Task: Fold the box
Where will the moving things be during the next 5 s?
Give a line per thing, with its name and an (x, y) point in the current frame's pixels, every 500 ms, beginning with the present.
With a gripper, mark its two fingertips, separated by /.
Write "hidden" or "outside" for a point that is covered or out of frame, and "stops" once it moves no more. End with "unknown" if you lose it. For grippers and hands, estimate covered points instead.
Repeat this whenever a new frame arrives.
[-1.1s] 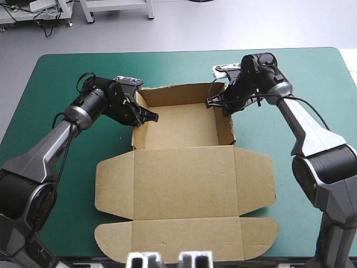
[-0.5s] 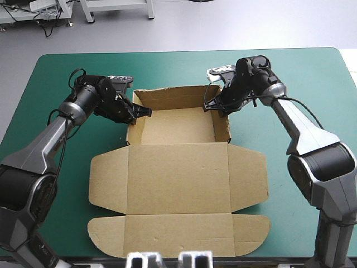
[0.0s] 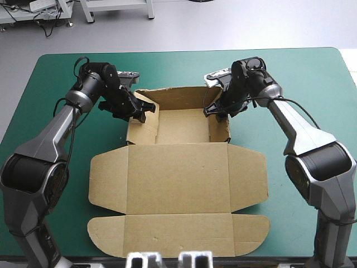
brown cardboard box: (178, 174) (178, 174) (178, 174) (178, 174) (192, 175) (237, 168) (285, 155) (296, 154) stops
left gripper: (126, 121)/(143, 122) (116, 90)/(126, 92) (105, 63)/(109, 65) (85, 140)/(93, 145) (74, 194)/(84, 199) (76, 195)/(86, 200) (75, 192)/(86, 198) (64, 188)/(75, 193) (63, 187)/(71, 191) (72, 196)/(77, 199) (83, 207)/(85, 209)
right gripper: (219, 121)/(233, 116) (220, 89)/(231, 88) (221, 60)/(229, 61) (219, 98)/(231, 97) (223, 121)/(233, 118) (269, 116)/(275, 114) (333, 113)/(340, 113) (341, 114)/(356, 111) outside outside (298, 204)/(306, 204)

